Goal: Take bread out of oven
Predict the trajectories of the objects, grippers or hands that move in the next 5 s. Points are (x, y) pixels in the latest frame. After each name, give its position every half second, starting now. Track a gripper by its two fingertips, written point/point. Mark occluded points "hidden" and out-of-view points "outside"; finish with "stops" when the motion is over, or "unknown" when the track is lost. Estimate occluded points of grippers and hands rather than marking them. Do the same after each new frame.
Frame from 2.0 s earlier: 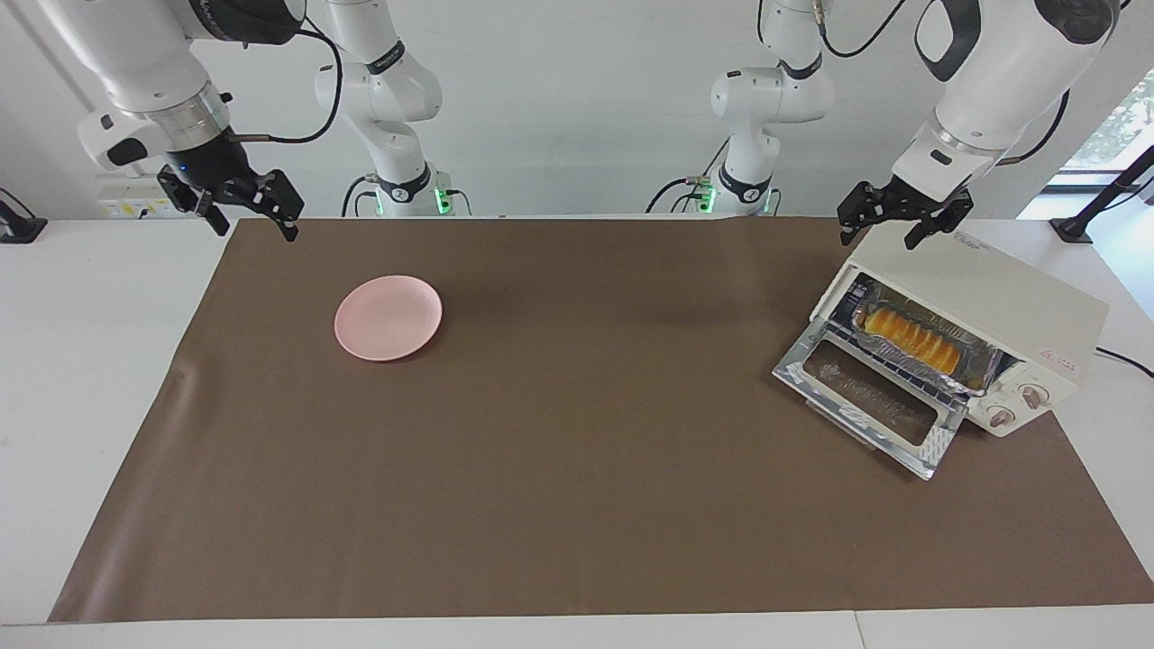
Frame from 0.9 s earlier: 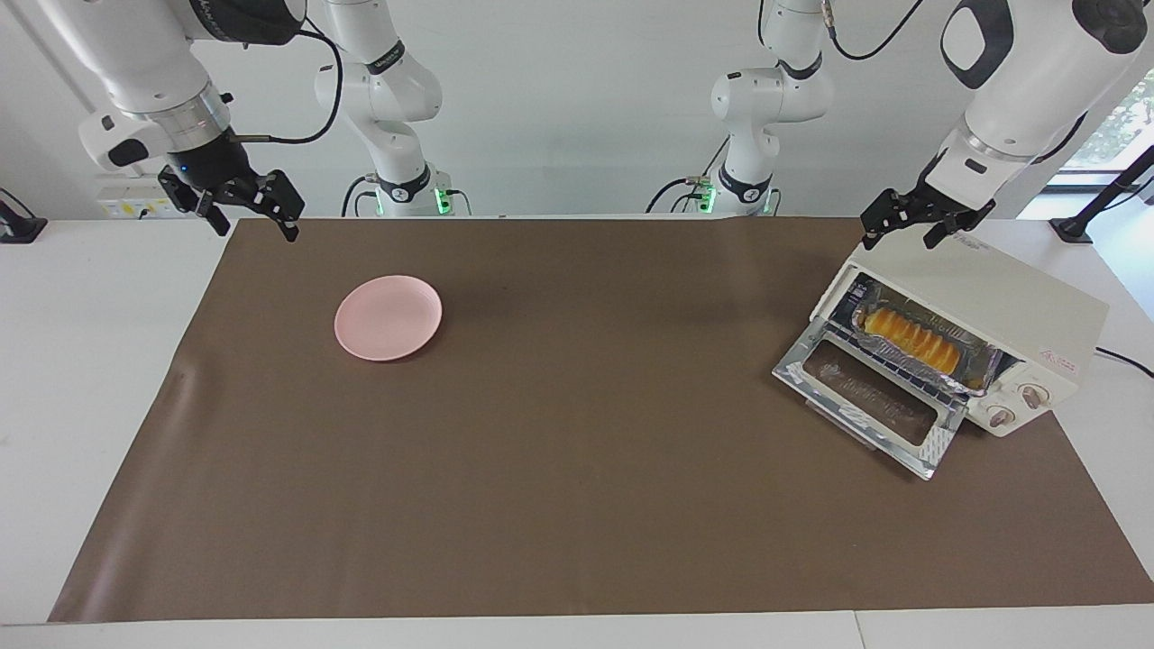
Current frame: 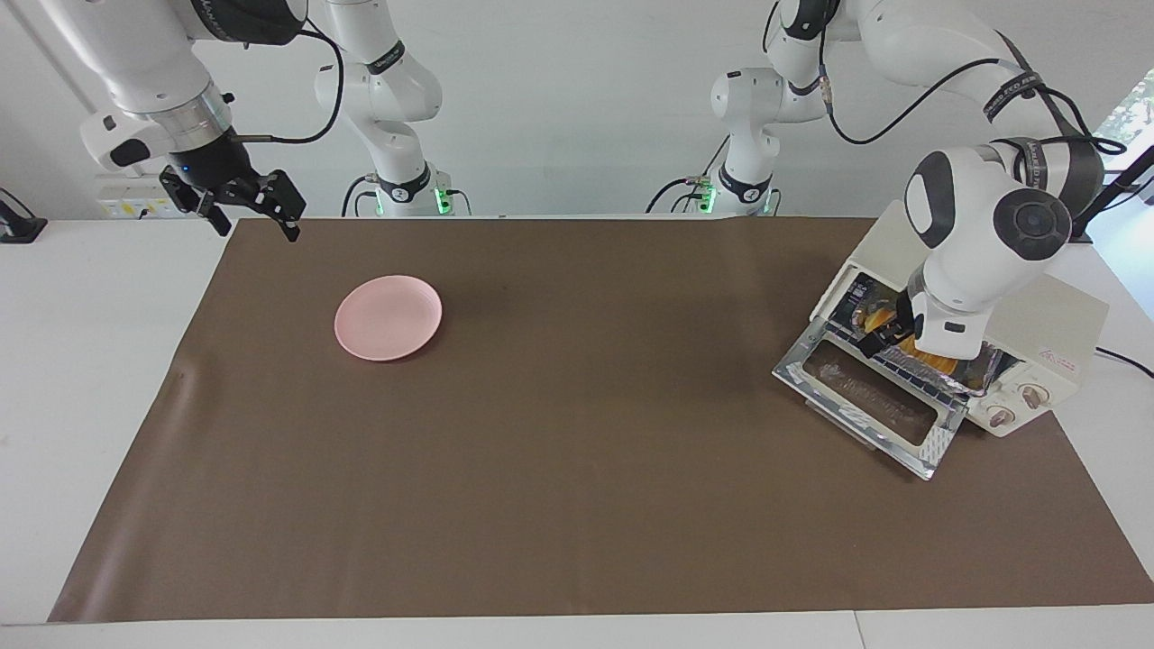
foil tray: (911, 343) (911, 343) (911, 343) (911, 343) (911, 345) (904, 354) (853, 363) (744, 363) (639, 364) (593, 367) (579, 369)
golden ridged bread loaf: (911, 339) (911, 339) (911, 339) (911, 340) (911, 343) (899, 353) (841, 362) (729, 363) (623, 364) (578, 366) (567, 366)
robot's left gripper: (870, 352)/(916, 324) (874, 372)/(913, 338) (869, 386)/(904, 349) (875, 387)/(907, 352) (882, 380)/(897, 362) (882, 374)/(883, 373) (813, 384)/(813, 384) (684, 367)/(685, 366) (581, 368)/(582, 368) (541, 355)/(542, 355) (536, 361)/(537, 361)

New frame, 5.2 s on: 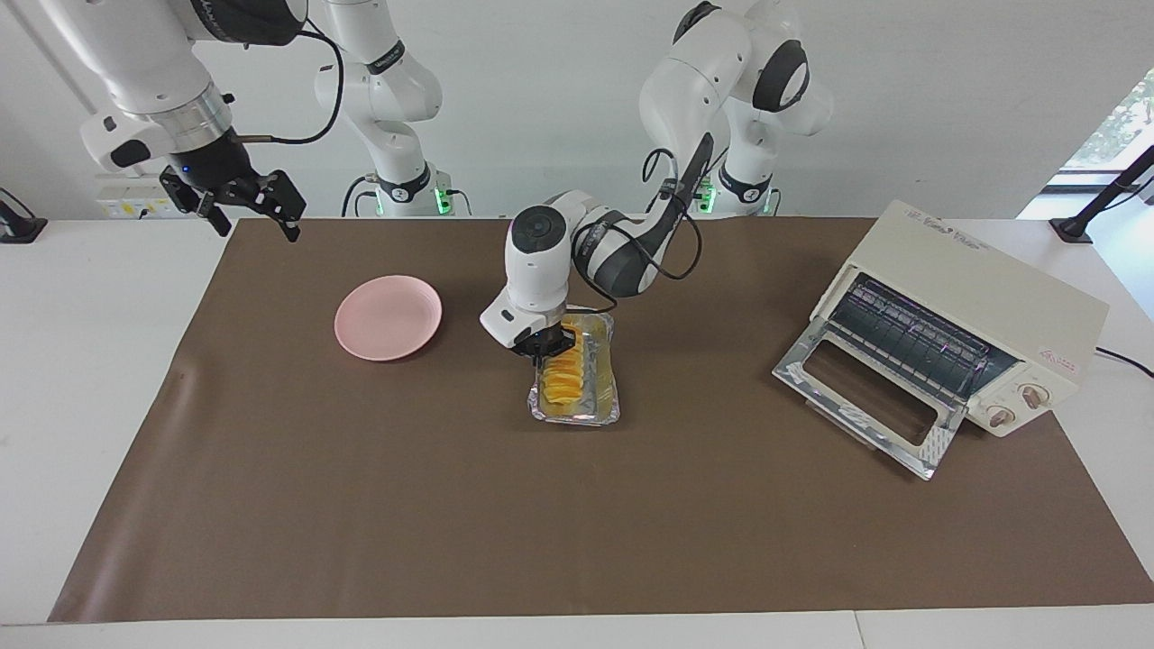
foil tray: (573, 370) (564, 366) (564, 366) (564, 366) (564, 366) (564, 366) (564, 366) (564, 366) (564, 366) (560, 366) (514, 375)
golden ridged bread loaf: (563, 366) (559, 368) (559, 366) (559, 366) (559, 366) (559, 366) (559, 366) (559, 366) (559, 366) (556, 367) (511, 377)
robot's left gripper: (534, 362)/(535, 362) (523, 360)/(533, 360) (497, 355)/(545, 356) (526, 365)/(578, 361) (654, 338)/(706, 323) (810, 308)/(861, 294) (847, 264)/(901, 253) (859, 244)/(914, 238) (856, 245)/(912, 240) (854, 247)/(910, 242) (860, 256)/(917, 251)
robot's right gripper: (228, 231)/(292, 237) (240, 234)/(303, 238) (254, 239)/(318, 243) (319, 279)/(379, 278) (386, 317)/(442, 311) (456, 350)/(508, 342) (492, 351)/(542, 347) (494, 360)/(540, 361) (497, 364)/(538, 365) (514, 366)/(537, 367) (526, 368)/(526, 368)

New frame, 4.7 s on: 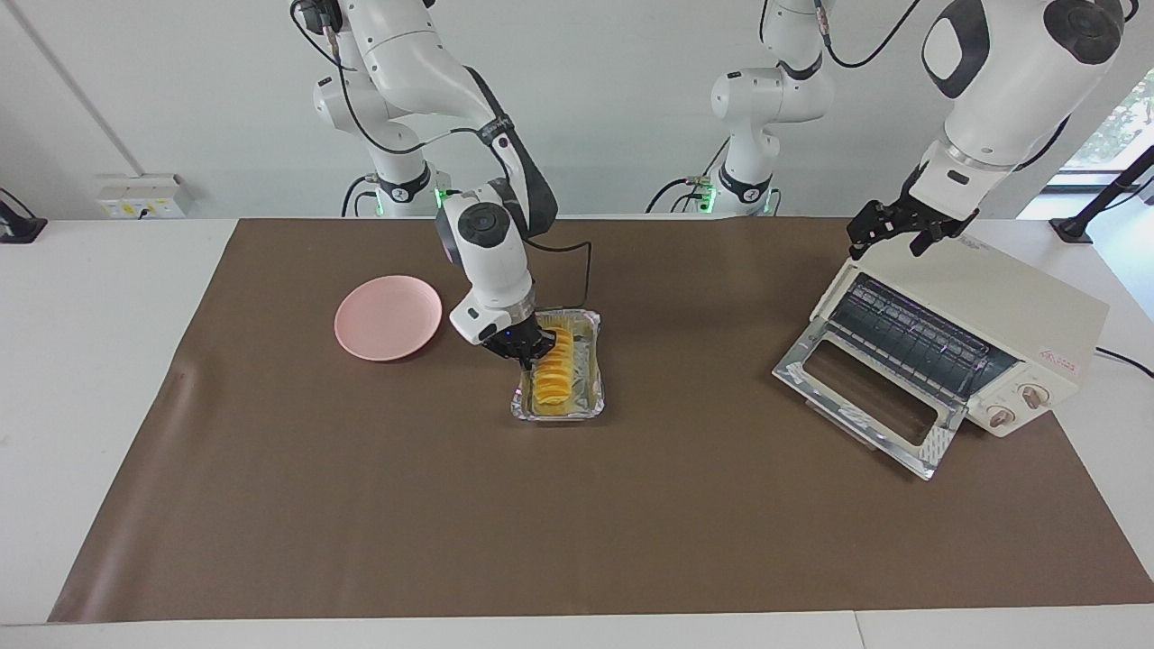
foil tray: (557, 366) (483, 381) (373, 401) (331, 415) (356, 413) (372, 410) (376, 409) stops
golden ridged bread loaf: (554, 368) (480, 383) (376, 400) (338, 413) (362, 411) (377, 408) (381, 409) (380, 409) (380, 409) (383, 408) (371, 381)
robot's right gripper: (524, 367)/(528, 367) (508, 374)/(509, 374) (346, 397)/(347, 397) (301, 411)/(302, 411) (333, 410)/(334, 410) (338, 406)/(354, 406) (306, 405)/(358, 400) (346, 409)/(397, 407) (357, 412)/(406, 410) (374, 415)/(394, 414) (365, 396)/(371, 395)

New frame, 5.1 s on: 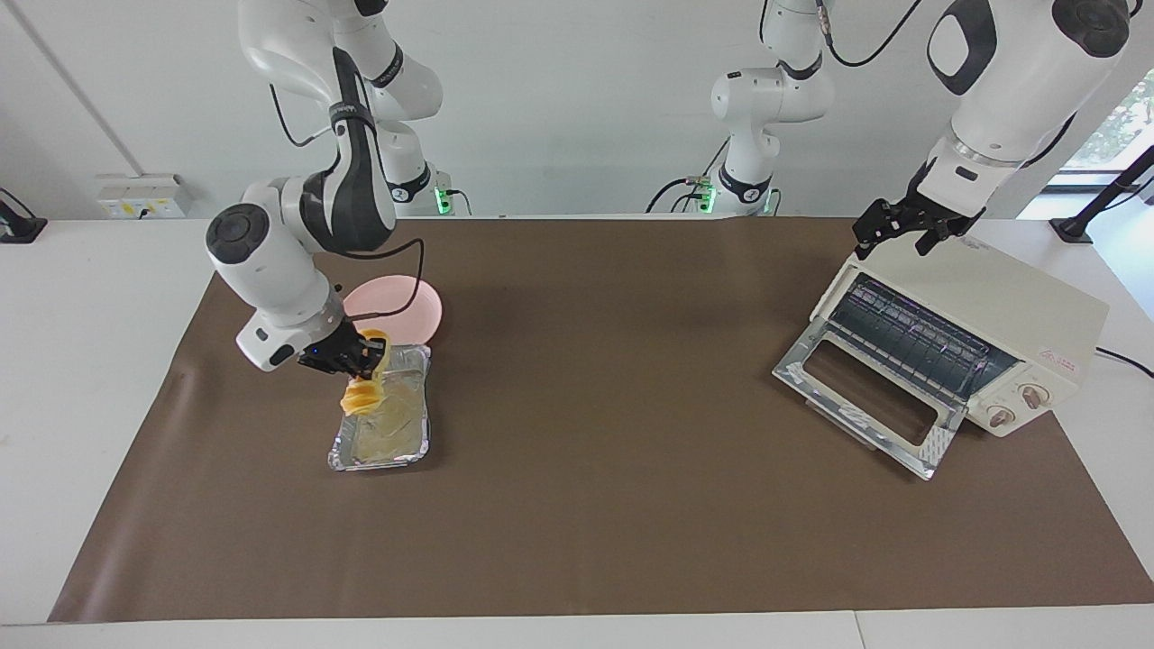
golden ridged bread loaf: (366, 371) (364, 281) (380, 281) (387, 303) (391, 313) stops
robot's right gripper: (361, 377)/(366, 377) (360, 287)/(365, 286) (379, 280)/(383, 279) (384, 307)/(388, 306) (385, 316)/(391, 316) (356, 312)/(400, 308) (326, 282)/(381, 277) (289, 248)/(352, 243) (258, 255)/(324, 252) (248, 250)/(314, 248) (242, 248)/(307, 248)

